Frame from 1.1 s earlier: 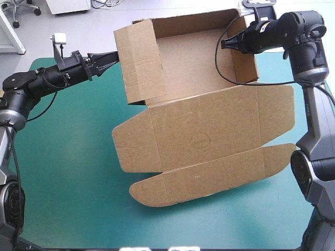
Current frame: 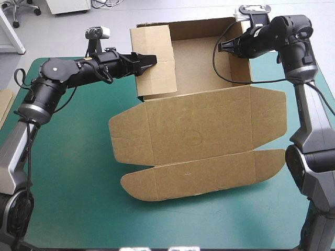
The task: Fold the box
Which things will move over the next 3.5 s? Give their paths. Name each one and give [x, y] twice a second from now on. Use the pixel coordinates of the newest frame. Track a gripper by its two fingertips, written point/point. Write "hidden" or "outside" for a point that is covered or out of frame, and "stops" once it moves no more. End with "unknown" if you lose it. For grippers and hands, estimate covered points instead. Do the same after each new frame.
brown cardboard box: [196, 115] [181, 121] [171, 127] [166, 132] [161, 138] [158, 148] [164, 154] [164, 156]
left gripper: [156, 58]/[156, 61] [152, 63]/[152, 66] [136, 70]/[136, 73] [128, 79]/[128, 82] [121, 88]/[121, 90] [121, 95]/[121, 97] [129, 102]/[129, 105] [131, 104]/[131, 106]
right gripper: [232, 53]/[236, 52] [218, 59]/[222, 59] [207, 65]/[211, 65] [203, 73]/[207, 73] [199, 82]/[203, 82] [198, 93]/[202, 94] [198, 101]/[205, 100] [194, 107]/[208, 105]

